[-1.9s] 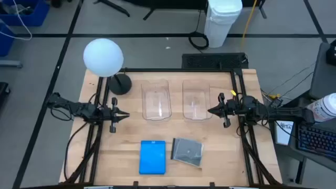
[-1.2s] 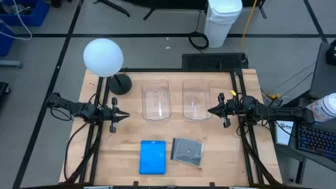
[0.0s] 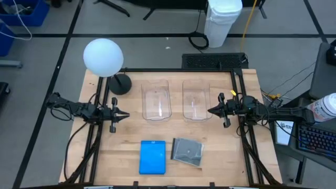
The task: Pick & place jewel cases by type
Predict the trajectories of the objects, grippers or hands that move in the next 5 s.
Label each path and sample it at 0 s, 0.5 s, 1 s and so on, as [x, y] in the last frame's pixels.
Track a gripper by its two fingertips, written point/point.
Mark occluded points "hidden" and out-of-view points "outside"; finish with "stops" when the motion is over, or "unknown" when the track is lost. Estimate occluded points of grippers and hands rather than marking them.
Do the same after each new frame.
robot's left gripper: [131, 115]/[131, 116] [131, 115]/[131, 116] [128, 116]/[128, 118] [138, 121]/[138, 122] [143, 132]/[144, 135] [142, 136]/[144, 148] [143, 136]/[144, 146] [143, 137]/[144, 146] [142, 139]/[142, 144] [139, 141]/[140, 145] [141, 135]/[141, 140]

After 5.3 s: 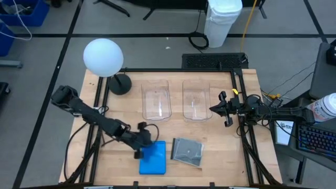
robot's left gripper: [153, 143]/[153, 144] [169, 149]/[169, 149] [168, 146]/[168, 146] [164, 144]/[164, 144] [165, 144]/[165, 144] [164, 143]/[164, 143] [161, 144]/[161, 144] [158, 143]/[158, 143] [162, 144]/[162, 144] [160, 143]/[160, 143] [156, 143]/[156, 143]

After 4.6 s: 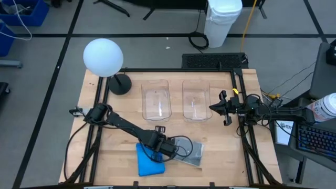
robot's left gripper: [159, 142]/[159, 143] [157, 142]/[157, 142] [154, 135]/[154, 136] [136, 145]/[136, 146] [131, 151]/[131, 152] [128, 141]/[128, 142] [127, 143]/[127, 148] [129, 141]/[131, 150] [129, 143]/[131, 149] [131, 145]/[133, 153] [134, 147]/[136, 155]

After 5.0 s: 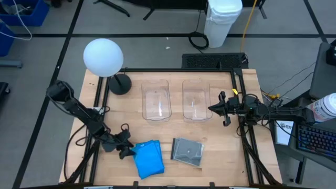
blue plastic case: [148, 160] [148, 160] [149, 163] [148, 164] [148, 148] [151, 114] [154, 95] [153, 89] [153, 97] [155, 99] [157, 101]
robot's left gripper: [134, 147]/[136, 155] [135, 149]/[136, 153] [136, 152]/[136, 153] [136, 154]/[135, 155] [136, 141]/[136, 142] [134, 102]/[134, 104] [145, 88]/[145, 90] [143, 80]/[143, 81] [144, 84]/[144, 85] [146, 86]/[146, 87] [147, 91]/[147, 92]

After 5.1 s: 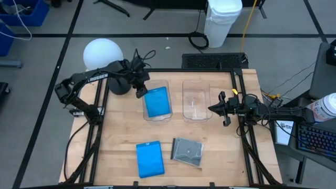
robot's left gripper: [147, 91]/[147, 92] [145, 90]/[146, 91] [150, 88]/[150, 88] [125, 89]/[125, 89] [137, 117]/[137, 117] stops
robot's right gripper: [208, 109]/[208, 109] [208, 109]/[208, 109] [208, 109]/[208, 109] [208, 109]/[208, 109] [208, 109]/[208, 109] [207, 110]/[207, 110] [205, 106]/[205, 106] [195, 127]/[195, 127] [199, 145]/[199, 145] [201, 145]/[202, 142] [203, 143]/[205, 141]

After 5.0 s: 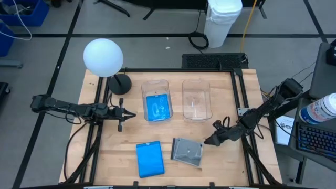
robot's right gripper: [203, 143]/[205, 141] [202, 145]/[205, 142] [199, 146]/[202, 143] [199, 148]/[201, 145] [200, 147]/[200, 146] [199, 147]/[199, 147] [204, 151]/[205, 150] [201, 153]/[203, 152] [198, 151]/[201, 149] [198, 150]/[201, 148] [198, 148]/[199, 148]

